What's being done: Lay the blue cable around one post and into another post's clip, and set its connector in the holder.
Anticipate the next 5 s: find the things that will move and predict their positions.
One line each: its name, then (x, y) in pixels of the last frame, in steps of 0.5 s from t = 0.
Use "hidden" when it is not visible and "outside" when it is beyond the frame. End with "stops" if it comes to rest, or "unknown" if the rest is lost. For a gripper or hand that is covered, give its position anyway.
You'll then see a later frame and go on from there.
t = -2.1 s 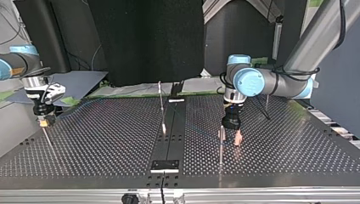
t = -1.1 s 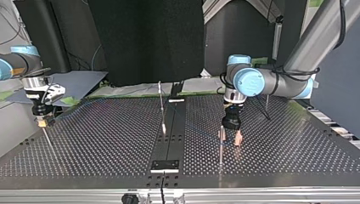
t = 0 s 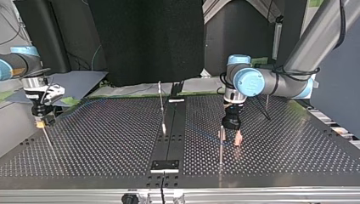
robot's left gripper: (229, 135) (229, 135) (229, 135) (229, 135) (229, 135) (229, 135) (228, 130) (227, 128) (225, 119) (233, 117) (233, 112)

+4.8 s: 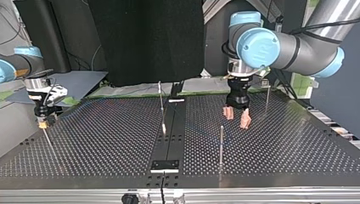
robot's left gripper: (236, 114) (224, 108) (209, 109) (202, 109) (209, 112) (221, 114) (224, 114) (228, 114) (231, 114) stops

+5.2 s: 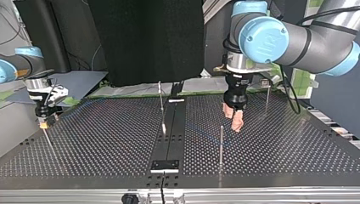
robot's left gripper: (233, 114) (233, 114) (231, 107) (217, 96) (209, 83) (212, 74) (213, 65) (215, 56) (215, 61) (214, 66) (219, 67)

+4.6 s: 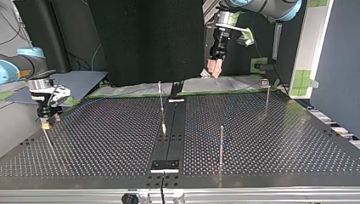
robot's left gripper: (214, 66) (220, 67) stops
robot's right gripper: (51, 122) (51, 122) (51, 122) (51, 122) (56, 123) (61, 122) (65, 117) (67, 116) (66, 114) (77, 108) (97, 98)

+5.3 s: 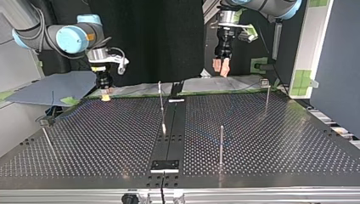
robot's left gripper: (221, 66) (222, 64) (223, 63) (223, 63) (222, 62) (224, 56) (225, 58) stops
robot's right gripper: (107, 94) (121, 83) (136, 76) (142, 72) (143, 72) (152, 68) (153, 66) (150, 65) stops

